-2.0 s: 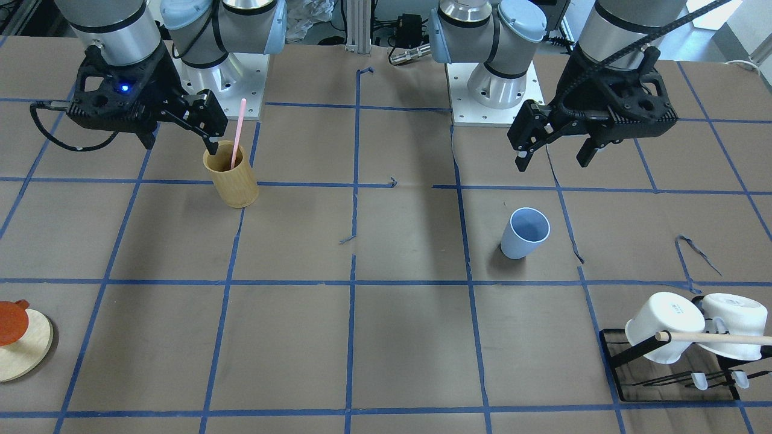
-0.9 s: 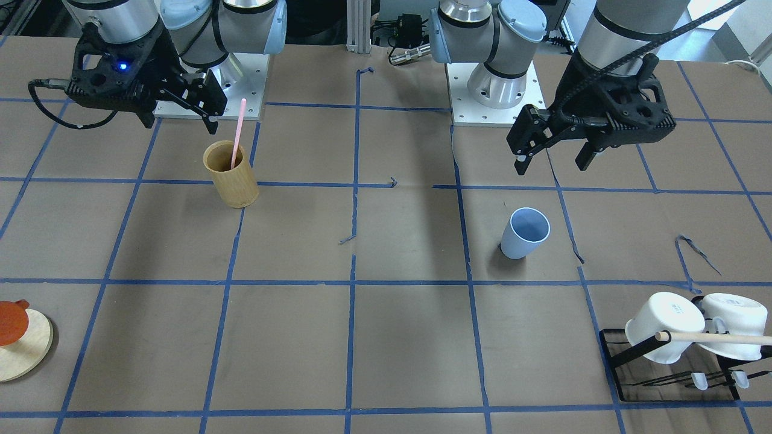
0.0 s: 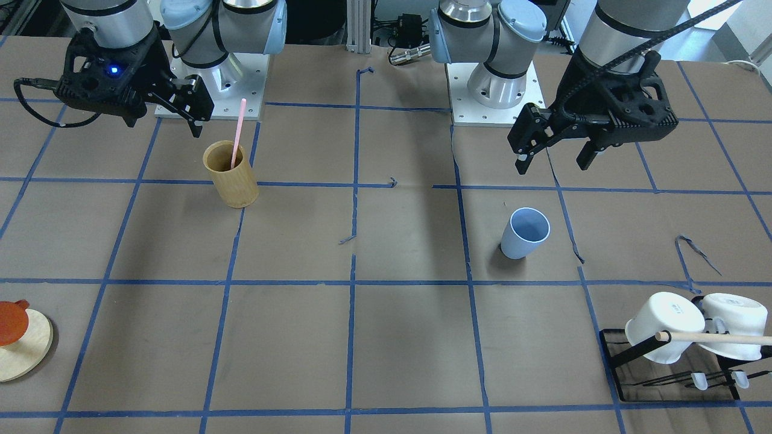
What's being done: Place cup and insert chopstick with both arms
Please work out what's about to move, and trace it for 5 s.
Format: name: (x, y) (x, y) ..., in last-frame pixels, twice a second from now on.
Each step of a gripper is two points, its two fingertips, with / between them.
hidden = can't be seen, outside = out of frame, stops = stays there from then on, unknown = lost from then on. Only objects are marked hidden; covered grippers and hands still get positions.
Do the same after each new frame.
light blue cup: (525, 233) (525, 233) (525, 233) (525, 233) (525, 233) (525, 233) (525, 233) (524, 233) (521, 243) (465, 261) (412, 280)
robot's left gripper: (578, 166)/(522, 170) (578, 164)/(523, 169) (584, 171)/(530, 173) (587, 192)/(540, 192) (574, 213)/(530, 214) (573, 217)/(530, 218) (564, 225)/(526, 226) (552, 230)/(532, 230) (543, 239)/(541, 239) (498, 254)/(496, 254) (428, 273)/(426, 274)
robot's right gripper: (196, 134)/(137, 124) (197, 142)/(139, 130) (205, 146)/(153, 130) (211, 134)/(164, 114) (226, 134)/(183, 113) (244, 134)/(204, 112) (249, 131)/(212, 110) (250, 123)/(221, 106) (249, 122)/(225, 106) (246, 119)/(234, 111) (249, 122)/(237, 115)

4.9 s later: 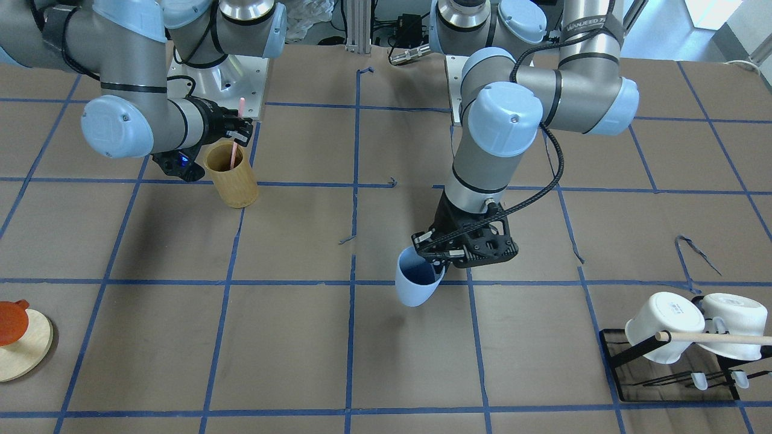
light blue cup: (417, 276) (388, 298) (366, 313) stops
pink chopstick: (235, 145) (232, 146) (232, 144) (237, 131) (242, 119) (257, 132) (288, 186) (318, 240) (338, 272) (350, 274) (360, 277)
robot's left gripper: (440, 269)/(438, 269) (398, 291)/(396, 292) (388, 302)/(386, 303) (383, 302)/(380, 302) (406, 297)/(362, 301) (485, 281)/(431, 280) (534, 266)/(479, 263) (554, 246)/(499, 242) (560, 198)/(504, 195) (563, 187)/(507, 184) (564, 186)/(507, 183)
robot's right gripper: (249, 122)/(237, 114) (244, 121)/(241, 119) (240, 120)/(237, 118) (237, 105)/(233, 103) (243, 80)/(239, 77) (272, 86)/(269, 83) (307, 145)/(305, 142) (326, 211)/(325, 207) (346, 248)/(345, 244) (362, 249)/(361, 245) (364, 250)/(363, 245)

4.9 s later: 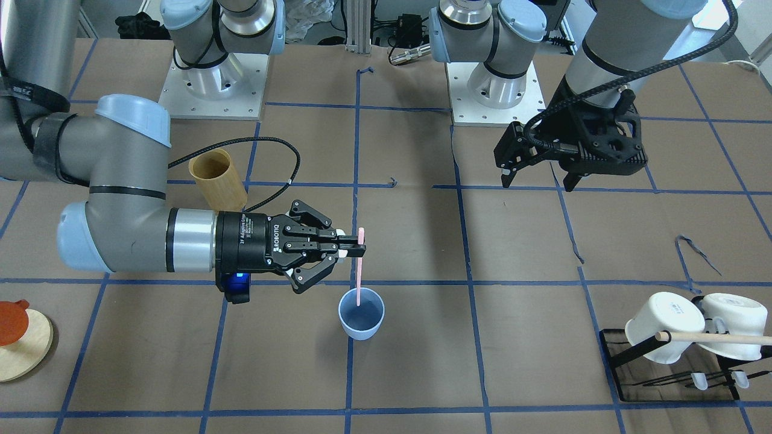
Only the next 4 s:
pink chopstick: (359, 276) (365, 280) (370, 284) stops
robot's left gripper: (563, 187)/(507, 184) (564, 186)/(508, 183) (563, 187)/(507, 184) (563, 186)/(506, 184) (564, 186)/(507, 183) (564, 186)/(508, 185) (564, 179)/(508, 178) (568, 166)/(510, 165) (569, 164)/(511, 163)
robot's right gripper: (364, 249)/(363, 244) (364, 254)/(363, 249) (363, 278)/(357, 233) (348, 264)/(340, 223) (339, 228)/(316, 200) (270, 184)/(217, 174) (218, 154)/(154, 156) (193, 144)/(125, 146) (201, 150)/(138, 149)

